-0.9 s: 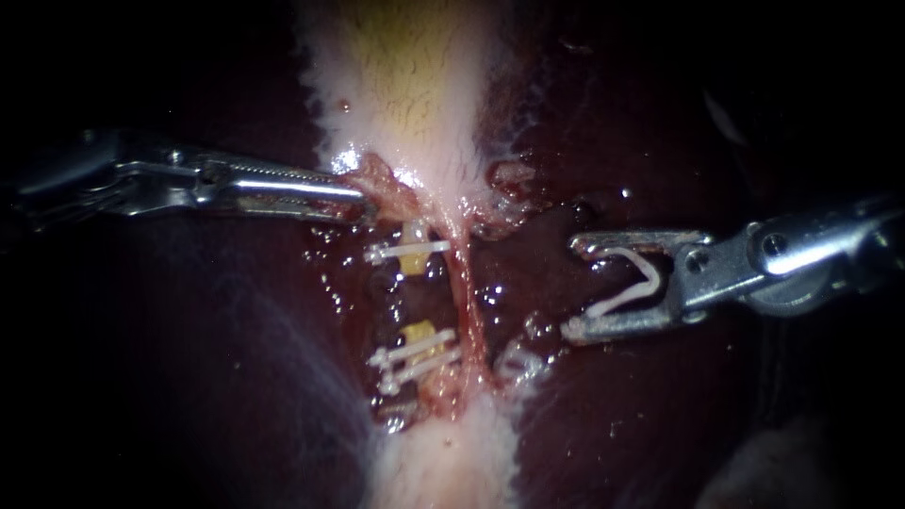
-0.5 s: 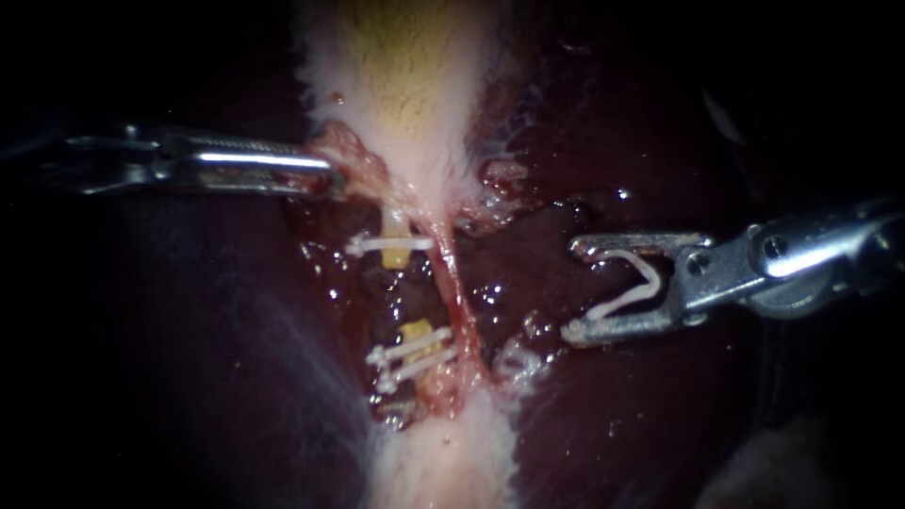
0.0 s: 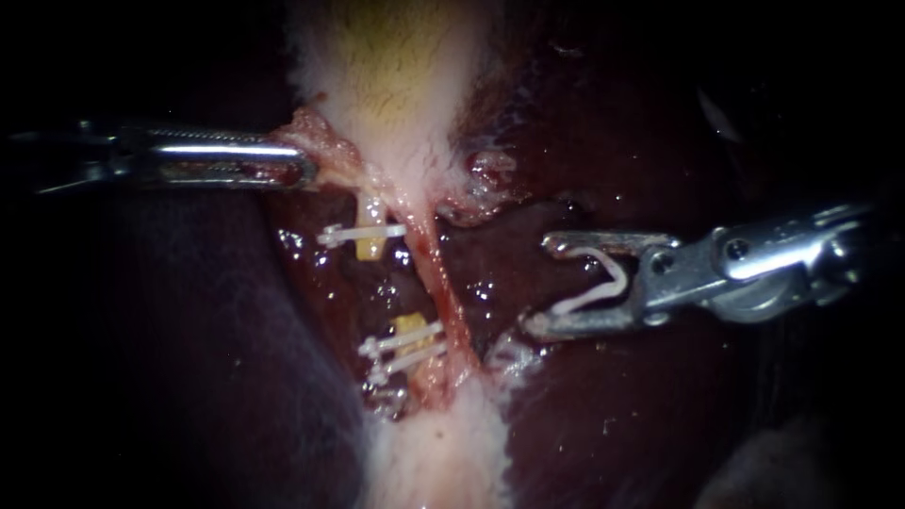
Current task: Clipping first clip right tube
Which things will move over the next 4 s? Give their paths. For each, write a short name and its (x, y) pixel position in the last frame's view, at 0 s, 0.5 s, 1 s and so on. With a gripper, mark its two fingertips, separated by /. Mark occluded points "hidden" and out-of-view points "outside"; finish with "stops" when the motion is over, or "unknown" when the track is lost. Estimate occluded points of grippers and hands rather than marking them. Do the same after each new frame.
white surgical clip: (593, 283) (511, 290) (462, 303) (436, 321) (422, 343) (427, 370) (431, 397) (433, 408) (431, 394)
thin red tube: (438, 288) (437, 287) (430, 290) (418, 296) (413, 302) (415, 308) (418, 313) stops
left gripper: (314, 158)/(311, 181) (318, 164)/(314, 186) (321, 168)/(316, 190) stops
right gripper: (546, 242)/(525, 327) (472, 253)/(451, 331) (424, 270)/(404, 344) (394, 291)/(376, 364) (379, 316)/(362, 388) (385, 345)/(370, 417) (392, 374)/(377, 446) (392, 396)/(381, 452) (382, 406)/(380, 421)

